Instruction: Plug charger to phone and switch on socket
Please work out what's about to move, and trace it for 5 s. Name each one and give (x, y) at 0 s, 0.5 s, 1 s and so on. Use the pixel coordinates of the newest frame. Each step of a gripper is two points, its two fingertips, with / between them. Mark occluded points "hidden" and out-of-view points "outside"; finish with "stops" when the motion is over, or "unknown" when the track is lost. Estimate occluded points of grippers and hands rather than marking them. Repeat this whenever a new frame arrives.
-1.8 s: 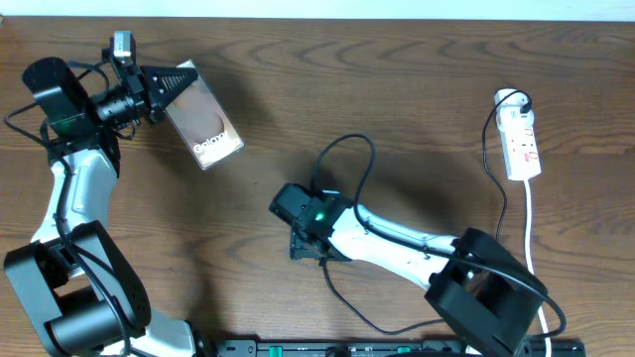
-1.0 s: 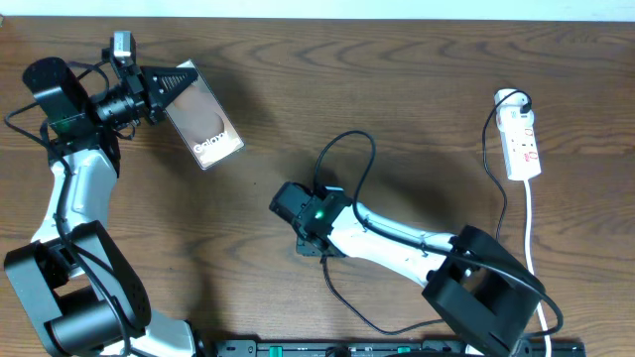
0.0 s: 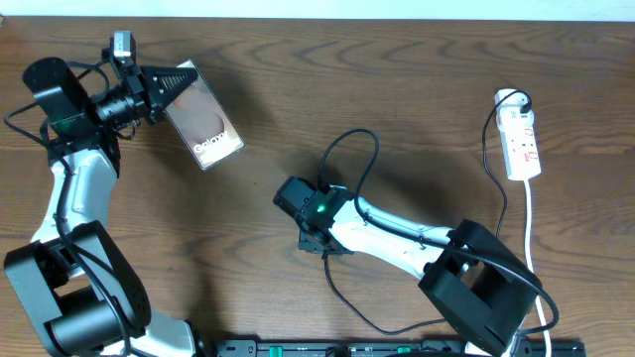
Galaxy smartphone: (200, 115) (200, 115) (200, 115) (200, 116) (199, 111) (199, 100) (208, 101) (215, 102) (217, 103) (220, 105) (223, 107)
black charger cable plug: (325, 253) (324, 241) (312, 172) (286, 151) (259, 171) (248, 168) (247, 165) stops
robot's left gripper: (195, 74)/(195, 74) (195, 74)/(195, 74) (196, 75)/(195, 74) (196, 76)/(196, 75) (191, 66)/(191, 66) (190, 59)/(190, 58) (205, 56)/(205, 55) (209, 61)/(209, 61) (212, 62)/(212, 61) (216, 64)/(216, 63) (222, 65)/(222, 64)
robot's right gripper: (321, 241)/(329, 242) (325, 241)/(325, 241) (308, 163)/(308, 163) (290, 157)/(290, 157) (250, 184)/(250, 184) (249, 176)/(249, 176) (248, 171)/(248, 171) stops

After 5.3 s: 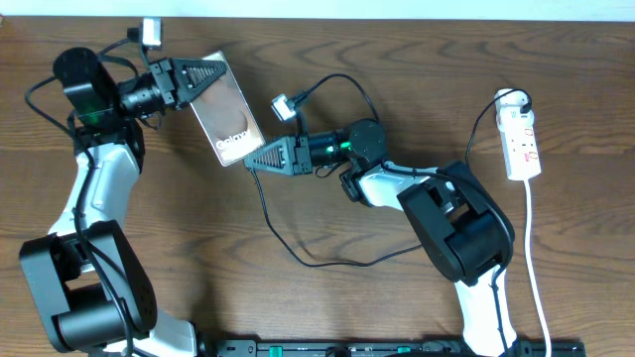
Galaxy smartphone: (224, 109) (218, 109) (182, 113) (182, 113) (210, 125) (235, 151) (247, 180) (256, 205) (256, 209) (255, 213) (255, 217)
black charger cable plug: (249, 165) (244, 164) (211, 165) (211, 165) (235, 178) (258, 201) (271, 223) (281, 242) (280, 245) (280, 248) (280, 251)
robot's left gripper: (226, 68)/(226, 67) (212, 67)/(212, 67) (174, 71)/(174, 70) (175, 71)/(175, 71) (196, 76)/(196, 76) (257, 123)/(257, 123) (253, 164)/(254, 163) (244, 178)/(246, 177) (244, 183)/(245, 181) (243, 188)/(247, 184) (244, 192)/(250, 185)
robot's right gripper: (247, 160)/(246, 158) (251, 156)/(247, 153) (267, 143)/(273, 155) (272, 154)/(288, 170) (331, 145)/(370, 160) (375, 144)/(422, 161) stops

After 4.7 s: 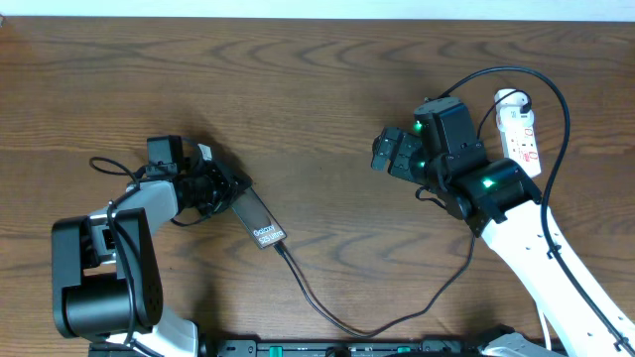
robot's left gripper: (243, 189)/(248, 184) (243, 193)/(250, 185) (235, 197)/(243, 188) (231, 204)/(239, 194) (230, 204)/(239, 194) (230, 204)/(239, 195) (229, 206)/(238, 196) (228, 207)/(239, 195) (228, 208)/(240, 195) (226, 210)/(242, 192) (215, 216)/(243, 189)

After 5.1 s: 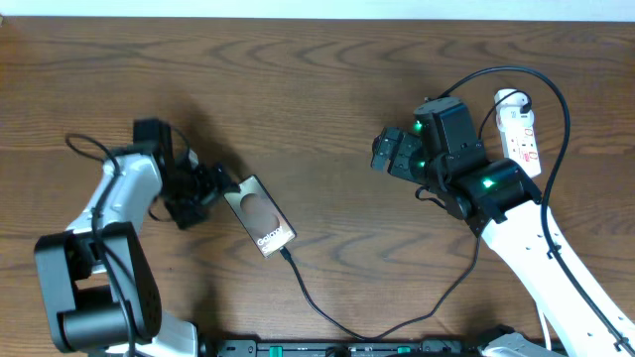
robot's left gripper: (208, 214)/(239, 189) (176, 145)/(226, 136) stops
robot's right gripper: (377, 142)/(424, 159) (377, 141)/(424, 157) (416, 125)/(460, 140) (522, 119)/(561, 138) (499, 124)/(531, 134) (500, 117)/(533, 124) (492, 121)/(527, 128) (494, 126)/(529, 136) (540, 107)/(584, 126) (578, 86)/outside (579, 86)/outside

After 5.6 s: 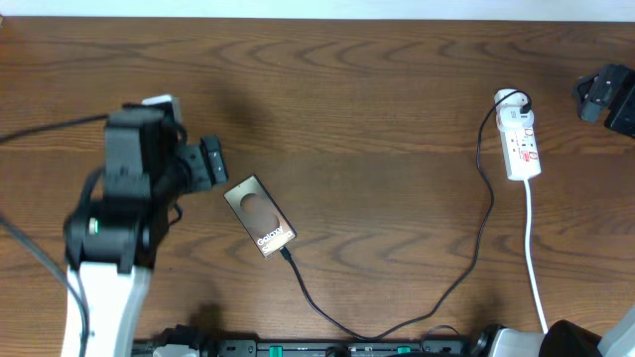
robot's left gripper: (166, 154)/(218, 145) (165, 172)/(216, 174) (165, 201)/(215, 203) (166, 201)/(215, 203) (179, 200)/(228, 205) stops
robot's right gripper: (579, 86)/outside (578, 86)/outside (579, 86)/outside (579, 86)/outside (579, 86)/outside (579, 86)/outside (582, 89)/outside (511, 92)/(575, 97) (461, 189)/(513, 191) (464, 203)/(520, 202) (472, 200)/(527, 204)

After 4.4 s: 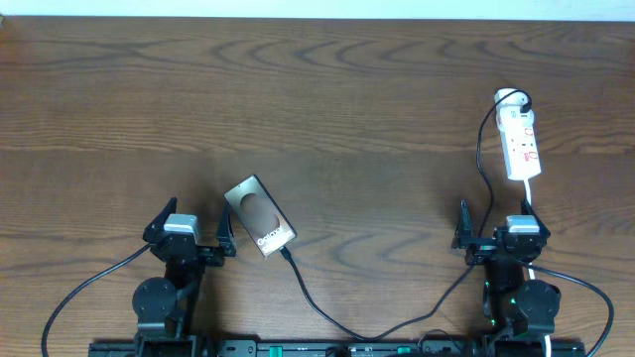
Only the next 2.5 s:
robot's right gripper: (464, 203)/(520, 202) (468, 202)/(524, 203) (476, 199)/(531, 206) stops

